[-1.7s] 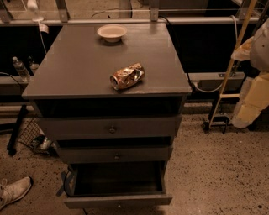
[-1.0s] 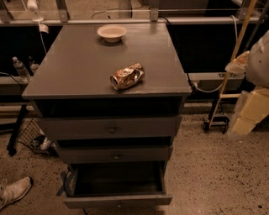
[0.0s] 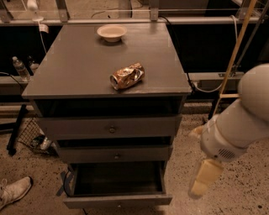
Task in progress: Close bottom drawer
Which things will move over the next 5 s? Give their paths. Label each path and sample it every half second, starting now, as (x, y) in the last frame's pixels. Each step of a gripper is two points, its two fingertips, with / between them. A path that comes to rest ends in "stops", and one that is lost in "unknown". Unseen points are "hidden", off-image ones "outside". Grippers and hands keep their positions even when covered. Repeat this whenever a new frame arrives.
robot gripper with yellow fingers: (190, 134)/(194, 196) (186, 143)/(186, 202) (182, 149)/(179, 204) (177, 154)/(172, 203) (173, 158)/(164, 202) (163, 166)/(158, 205) (159, 170)/(156, 208) (158, 173)/(157, 211) (158, 179)/(159, 213) (159, 186)/(162, 213) (158, 198)/(162, 213)

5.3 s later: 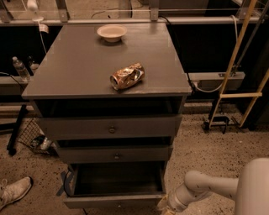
dark gray drawer with knob: (118, 185) (118, 185) (118, 185) (118, 185) (118, 185) (118, 184) (118, 181) (118, 179) (118, 177) stops
robot gripper with yellow fingers: (157, 207)/(161, 213) (157, 213)/(159, 213) (154, 213)/(157, 213) (153, 213)/(155, 213) (151, 213)/(153, 213) (149, 208)/(151, 211) (145, 203)/(148, 205) (142, 196)/(144, 199) (138, 190)/(140, 192) stops

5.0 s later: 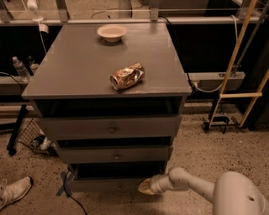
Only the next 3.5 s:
dark gray drawer with knob: (118, 176) (118, 174) (119, 173) (119, 172) stops
robot gripper with yellow fingers: (138, 189)/(140, 191) (138, 184)/(140, 186) (138, 180)/(139, 182) (137, 177)/(138, 179) (137, 173)/(138, 175) (140, 176)/(142, 178) (144, 180)/(145, 182) (150, 184)/(151, 186)

